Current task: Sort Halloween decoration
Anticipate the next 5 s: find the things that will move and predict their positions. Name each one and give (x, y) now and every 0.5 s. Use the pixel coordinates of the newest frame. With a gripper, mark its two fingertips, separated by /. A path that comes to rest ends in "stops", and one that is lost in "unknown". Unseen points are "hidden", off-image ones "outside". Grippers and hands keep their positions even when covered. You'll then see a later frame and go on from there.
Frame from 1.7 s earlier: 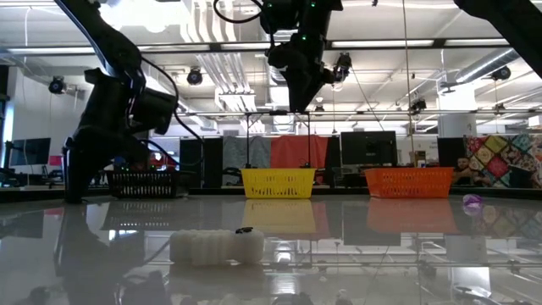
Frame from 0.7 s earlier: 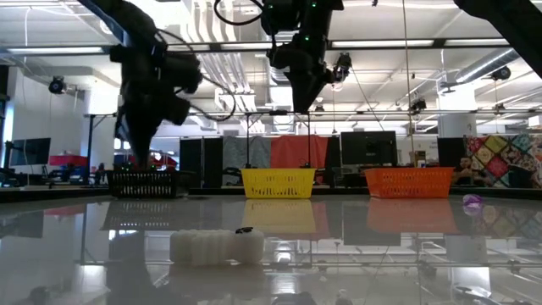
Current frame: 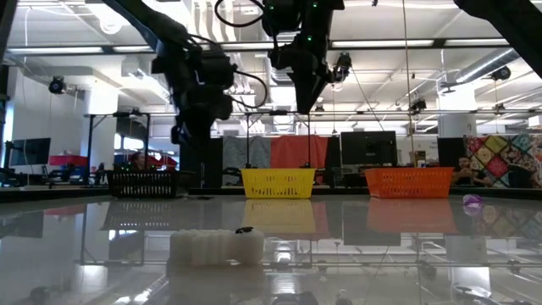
robot's left gripper: (205, 162)/(207, 160) (206, 181)/(208, 180) (204, 187)/(206, 186) (204, 197)/(205, 196) (205, 201)/(205, 200) (201, 208)/(201, 208) (207, 182)/(207, 182) (203, 179)/(202, 179) (207, 186)/(205, 184) (207, 194)/(206, 193) (202, 204)/(200, 203)
robot's right gripper: (302, 113)/(305, 114) (309, 114)/(312, 114) (310, 114)/(313, 114) stops

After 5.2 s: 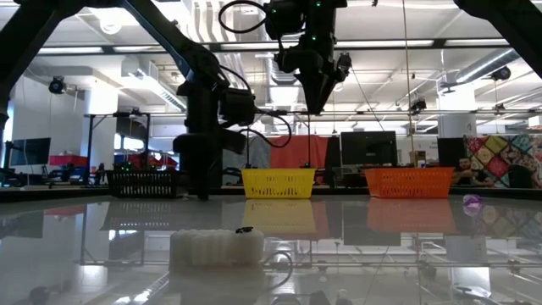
small black decoration: (203, 198) (210, 187) (235, 163) (255, 144) hidden hidden hidden hidden hidden hidden hidden
robot's left gripper: (198, 204)/(197, 203) (206, 184)/(206, 184) (240, 150)/(240, 150) (256, 150)/(256, 150) (255, 160)/(255, 158) (226, 147)/(226, 142) (193, 96)/(192, 88) (153, 36)/(149, 24) (119, 36)/(111, 23) stops
robot's right gripper: (312, 114)/(317, 114) (314, 111)/(319, 112) (324, 78)/(329, 80) (325, 80)/(329, 82) (325, 80)/(330, 82) (332, 81)/(335, 82) (343, 85)/(346, 87) (342, 62)/(346, 70) (359, 43)/(364, 53) (300, 18)/(307, 41) outside/(269, 48)

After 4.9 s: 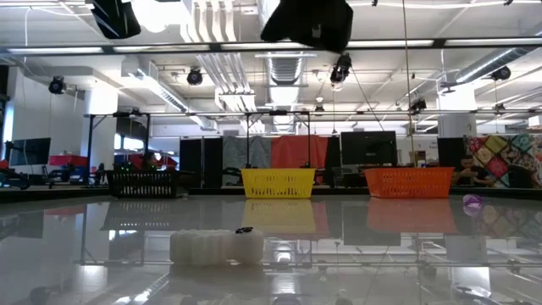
white plastic vampire teeth: (217, 247) (217, 247) (217, 247) (219, 247) (220, 233) (215, 200) (209, 166) (197, 143) (189, 148) (190, 192) (192, 194)
robot's left gripper: (120, 35)/(113, 21) (120, 34)/(113, 20) (120, 34)/(114, 20) (121, 34)/(115, 20) (121, 34)/(115, 20) (121, 34)/(115, 20) (128, 42)/(122, 32) (139, 42)/(134, 33) (149, 43)/(147, 35) (152, 45)/(151, 38) (150, 46)/(150, 39)
robot's right gripper: outside/(267, 26) (237, 55)/(251, 107) (215, 158)/(234, 190) (206, 240)/(228, 256) (240, 261)/(242, 262) (253, 179)/(253, 179) (218, 166)/(219, 166) (185, 131)/(186, 131) (188, 128)/(188, 128) (178, 141)/(178, 142) (192, 143)/(192, 143)

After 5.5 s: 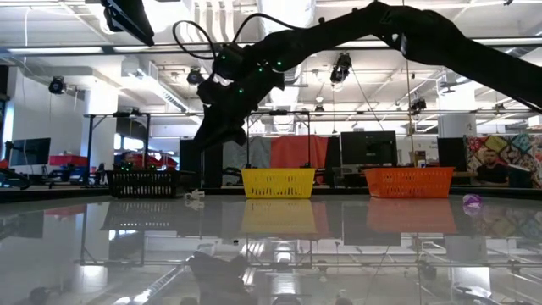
white plastic vampire teeth: (195, 195) (195, 195) (195, 195) (194, 194) (192, 187) (190, 181) (185, 168) (178, 151) (174, 138) hidden hidden
yellow plastic basket: (278, 183) (283, 183) (288, 183) stops
robot's left gripper: (151, 45)/(151, 38) (151, 45)/(151, 38) (151, 45)/(152, 38) (151, 45)/(152, 37) (151, 44)/(152, 37) (151, 44)/(151, 36) (147, 44)/(147, 36) (148, 45)/(148, 37) (148, 46)/(149, 38) (148, 46)/(148, 38) (140, 49)/(138, 42)
robot's right gripper: (193, 145)/(196, 149) (192, 159)/(195, 162) (193, 174)/(196, 177) (192, 182)/(196, 184) (194, 196)/(198, 197) (193, 195)/(194, 196) (187, 157)/(187, 157) (182, 142)/(182, 143) (174, 135)/(176, 138) (183, 138)/(189, 143) (260, 140)/(265, 142)

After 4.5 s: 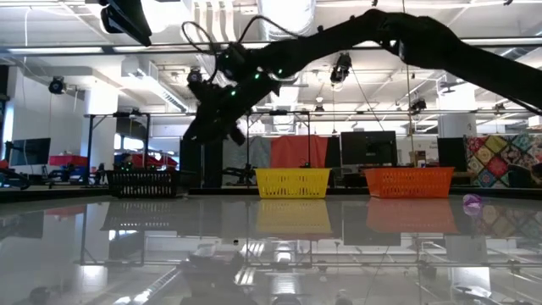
small purple decoration: (473, 202) (473, 202) (473, 202) (473, 202) (473, 202) (473, 202) (473, 202) (473, 202) (470, 199) (418, 152) hidden
robot's left gripper: (148, 46)/(148, 38) (140, 49)/(138, 42) (138, 48)/(134, 41) (126, 39)/(122, 32) (123, 36)/(119, 28) (122, 34)/(117, 26) (121, 33)/(116, 24) (120, 33)/(115, 24) (119, 34)/(114, 25) (111, 37)/(106, 27) (106, 38)/(101, 29)
robot's right gripper: (183, 138)/(189, 143) (260, 140)/(265, 142) (300, 135)/(307, 137) (319, 89)/(326, 92) (400, 94)/(408, 95) (450, 151)/(461, 150) (464, 185)/(477, 184) (473, 202)/(484, 202) (475, 200)/(475, 200) (421, 153)/(421, 153) (398, 143)/(398, 143)

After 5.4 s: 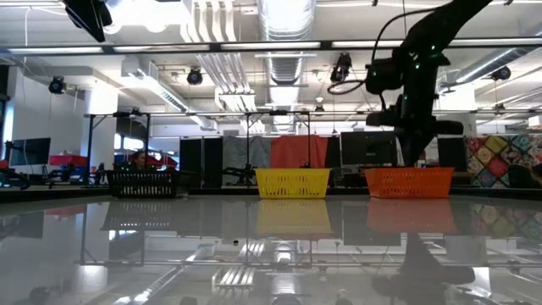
robot's left gripper: (100, 41)/(95, 32) (90, 45)/(85, 36) (65, 53)/(63, 42) outside outside outside outside outside outside outside (75, 113)/(74, 113)
robot's right gripper: (409, 165)/(409, 165) (398, 166)/(402, 167) (363, 130)/(372, 132) (355, 113)/(364, 114) (363, 111)/(372, 113) (345, 93)/(355, 98) (334, 76)/(344, 83) (330, 69)/(339, 76) stops

